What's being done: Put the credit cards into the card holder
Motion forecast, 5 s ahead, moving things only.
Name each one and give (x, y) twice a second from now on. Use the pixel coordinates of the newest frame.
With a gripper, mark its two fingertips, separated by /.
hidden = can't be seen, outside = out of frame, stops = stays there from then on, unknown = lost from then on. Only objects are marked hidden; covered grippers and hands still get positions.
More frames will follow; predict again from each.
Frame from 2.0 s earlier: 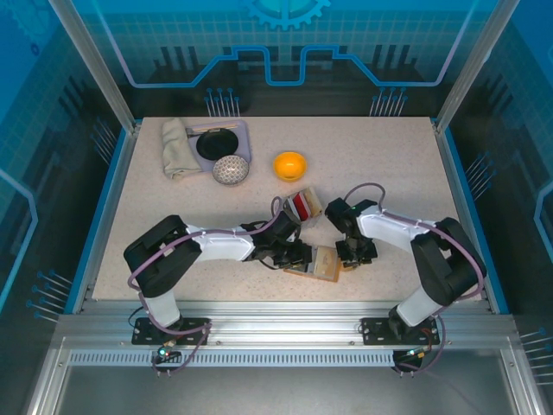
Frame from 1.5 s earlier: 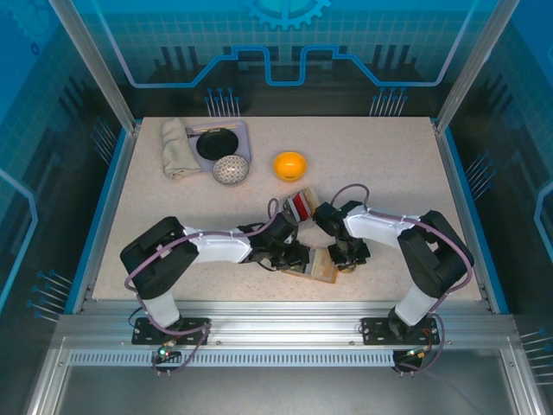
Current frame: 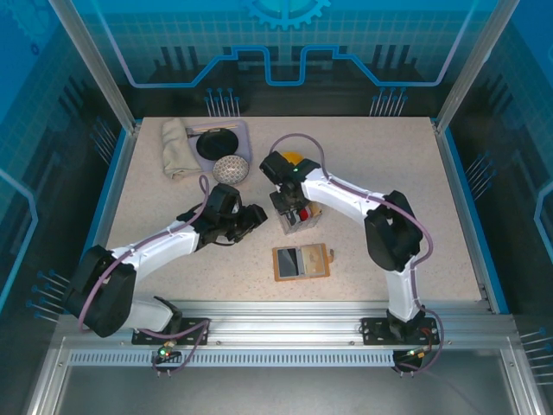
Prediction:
clear plastic box of cards: (298, 212) (298, 212) (298, 212) (298, 212) (299, 211) (300, 211) (301, 210) (305, 208) (310, 206) stops
black VIP credit card: (289, 214) (289, 215) (289, 215) (289, 215) (290, 215) (291, 215) (293, 215) (296, 214) (300, 212) (302, 205) (303, 196)
black credit card: (290, 214) (290, 214) (290, 214) (290, 214) (292, 214) (293, 214) (294, 214) (298, 213) (302, 211) stops
black credit card: (291, 214) (291, 214) (291, 214) (291, 214) (293, 214) (294, 214) (295, 213) (299, 212) (303, 210) stops
robot's left gripper: (251, 229)/(264, 219) (249, 229)/(263, 218) (246, 231)/(260, 220) (246, 231)/(260, 220) (246, 231)/(260, 220) (246, 231)/(260, 220) (246, 231)/(260, 220) (246, 231)/(260, 220) (246, 231)/(260, 220) (247, 231)/(261, 220) (276, 205)/(286, 194)
robot's right gripper: (284, 207)/(293, 203) (287, 212)/(297, 206) (290, 209)/(298, 202) (291, 208)/(298, 203) (292, 205)/(298, 201) (291, 210)/(300, 204) (294, 208)/(302, 202) (297, 207)/(302, 203) (299, 205)/(301, 203) (299, 202)/(299, 202) (315, 192)/(315, 192)

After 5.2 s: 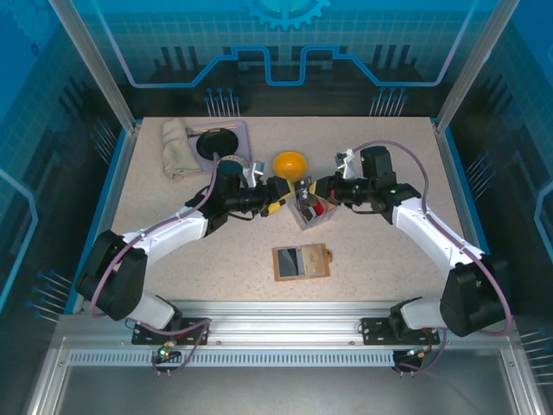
black VIP credit card: (303, 192) (304, 192) (305, 191) (306, 193) (310, 220) (320, 249) (324, 255) stops
robot's left gripper: (285, 201)/(293, 191) (298, 193)/(300, 191) (301, 192)/(301, 191) (302, 192)/(302, 192) (282, 218)/(293, 207) (269, 254)/(285, 247) (270, 260)/(282, 254) (272, 262)/(281, 259) stops
robot's right gripper: (311, 190)/(311, 191) (310, 186)/(310, 187) (314, 186)/(316, 190) (313, 188)/(314, 188) (323, 208)/(323, 208) (327, 247)/(327, 247) stops

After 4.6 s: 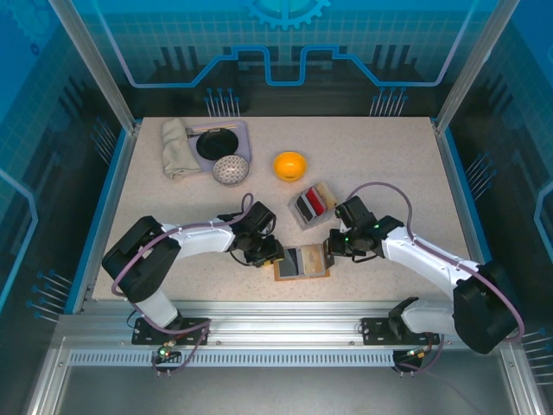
black VIP credit card: (328, 253) (325, 254) (326, 252) (324, 251) (322, 250) (321, 248) (314, 246) (310, 247) (308, 249) (319, 242) (304, 249)
robot's right gripper: (332, 247)/(332, 247) (329, 248)/(329, 248) (329, 246)/(329, 246) (329, 248)/(329, 248) (327, 243)/(327, 243) (324, 242)/(324, 242) (319, 241)/(319, 241) (315, 242)/(315, 242) (311, 243)/(311, 243) (327, 238)/(328, 238) (307, 244)/(307, 244)

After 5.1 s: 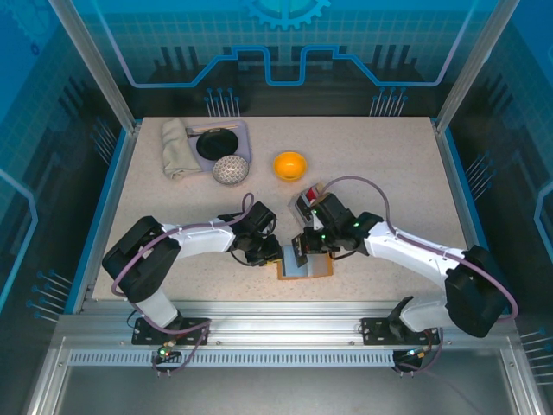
tan leather card holder: (305, 261) (308, 260) (327, 258) (327, 257) (326, 257) (324, 256) stops
black VIP credit card: (300, 251) (292, 259) (311, 254) (320, 253) (330, 252) (330, 253) (327, 254) (327, 251) (325, 249) stops
robot's left gripper: (275, 261)/(279, 259) (277, 261)/(278, 260) (276, 261)/(278, 261) (283, 254)/(291, 251) (289, 254)/(301, 251) (293, 255)/(304, 252) (295, 257)/(301, 256) stops
robot's right gripper: (303, 245)/(303, 245) (296, 252)/(296, 252) (314, 247)/(314, 247) (337, 247)/(337, 247) (337, 249)/(337, 249) (337, 252)/(337, 252) (331, 249)/(331, 249) stops

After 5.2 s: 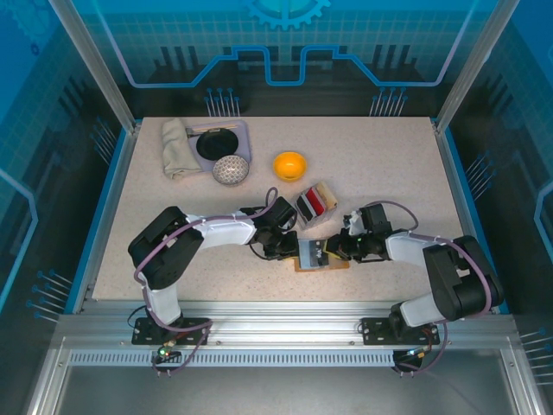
black VIP credit card: (320, 253) (317, 254) (312, 254) (309, 253) (309, 253) (307, 253) (303, 253) stops
robot's left gripper: (294, 257)/(296, 256) (294, 257)/(296, 256) (293, 258)/(294, 258) (293, 258)/(294, 257) (293, 258)/(294, 257) (293, 258)/(293, 257) (287, 256)/(290, 255) (269, 242)/(277, 240) (265, 236)/(274, 232) stops
robot's right gripper: (324, 249)/(326, 250) (322, 251)/(328, 254) (314, 251)/(317, 253) (328, 250)/(334, 251) (327, 247)/(330, 247) (334, 252)/(339, 252) (328, 223)/(337, 222) (315, 205)/(326, 202) (304, 198)/(315, 194) (303, 206)/(311, 202) (303, 209)/(312, 203)

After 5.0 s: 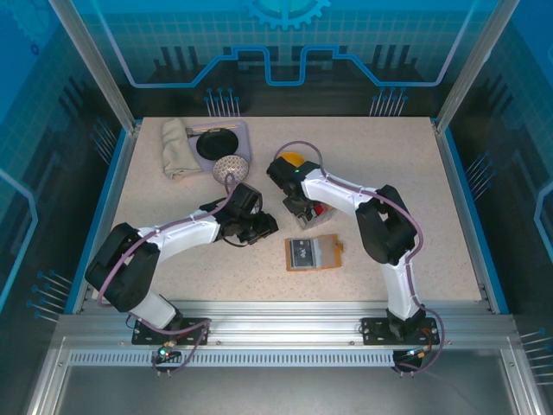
black credit card: (303, 209) (307, 209) (309, 208) (313, 205) (314, 199) (312, 192) (308, 191) (309, 190) (307, 192) (300, 199) (284, 225)
black credit card: (304, 208) (308, 208) (310, 207) (313, 205) (314, 199) (312, 192) (308, 191) (311, 189) (315, 190) (323, 190) (312, 202)
robot's left gripper: (265, 235)/(274, 230) (265, 235)/(274, 230) (265, 236)/(275, 231) (265, 236)/(274, 231) (273, 223)/(283, 214) (294, 200)/(302, 188) (308, 189)/(308, 189) (308, 187)/(309, 185) (306, 189)/(307, 185) (299, 194)/(300, 194) (282, 222)/(282, 222)
robot's right gripper: (303, 209)/(312, 203) (307, 204)/(314, 198) (310, 201)/(312, 199) (311, 196)/(311, 196) (322, 189)/(322, 189) (319, 189)/(319, 189) (317, 190)/(318, 191) (311, 191)/(313, 193) (316, 191)/(317, 192) (329, 190)/(329, 190) (313, 201)/(313, 201)

